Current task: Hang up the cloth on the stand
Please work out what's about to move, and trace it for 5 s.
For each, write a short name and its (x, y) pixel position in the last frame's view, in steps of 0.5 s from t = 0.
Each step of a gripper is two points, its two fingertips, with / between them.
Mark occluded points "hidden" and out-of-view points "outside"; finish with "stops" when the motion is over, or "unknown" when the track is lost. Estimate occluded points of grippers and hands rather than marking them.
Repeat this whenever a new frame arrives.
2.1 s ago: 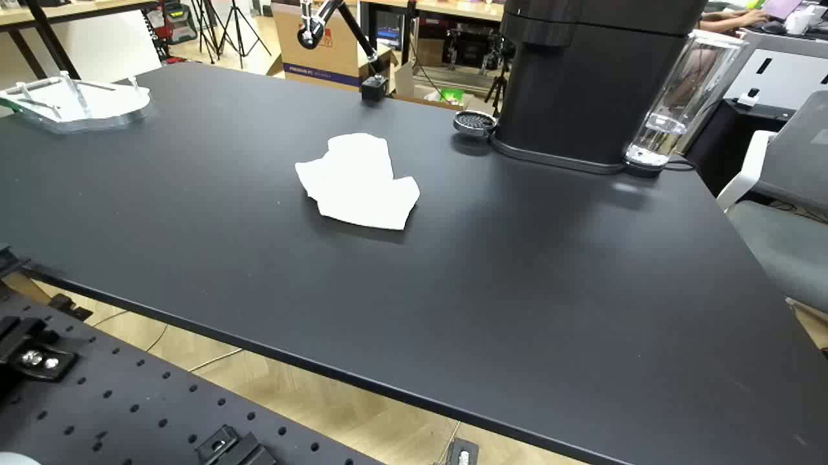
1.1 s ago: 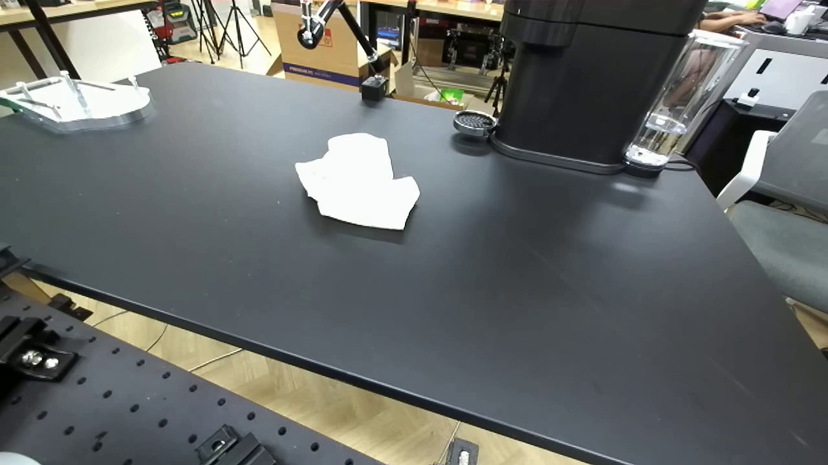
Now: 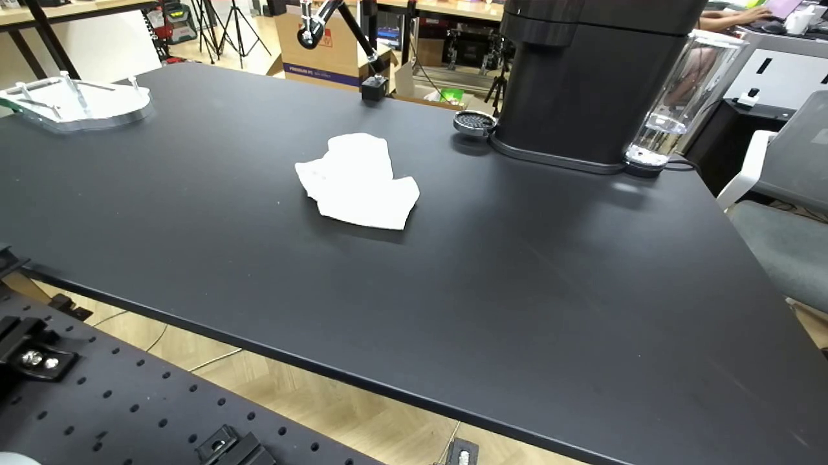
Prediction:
gripper: (368, 13)/(284, 14) (367, 18)/(283, 18) (371, 97)/(298, 95) (381, 148)/(317, 151) (371, 165)/(313, 169) (354, 166)/(325, 168) (326, 161)/(325, 161) (342, 151)/(341, 151) (356, 125)/(335, 125) (355, 146)/(303, 143) (357, 161)/(297, 158)

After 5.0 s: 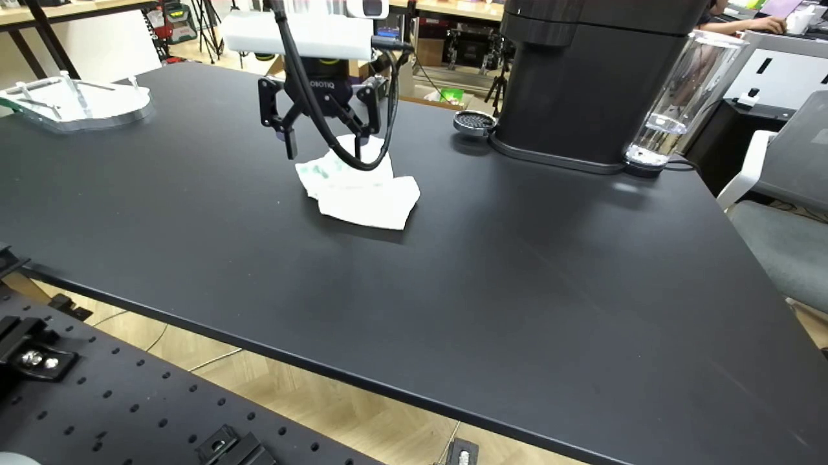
white patterned cloth: (358, 183) (359, 183) (361, 184) (364, 173) (364, 93) (324, 45) stops
gripper: (357, 161)/(297, 158) (359, 177)/(314, 175) (348, 180)/(334, 180) (351, 146)/(350, 146) (358, 11)/(356, 11) outside outside outside (278, 13)/(277, 13) (273, 25)/(272, 25) (272, 23)/(271, 22)

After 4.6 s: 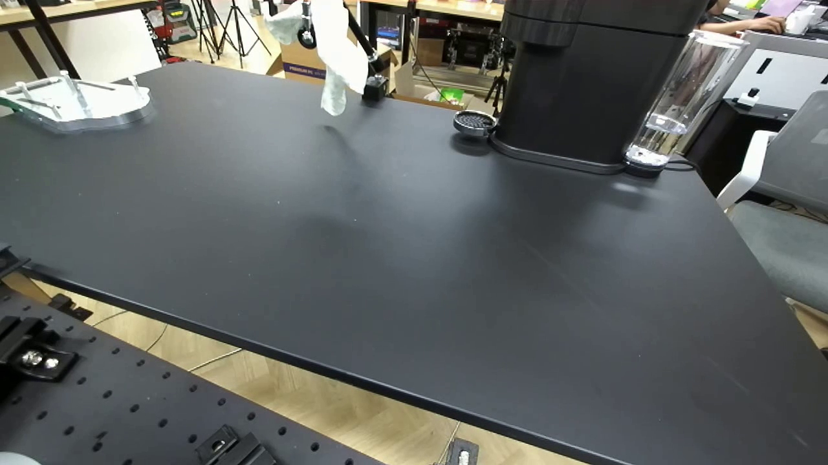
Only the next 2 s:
gripper: (273, 25)/(272, 25) (272, 22)/(270, 22) (267, 18)/(266, 18) (268, 19)/(257, 18) (280, 16)/(240, 11)

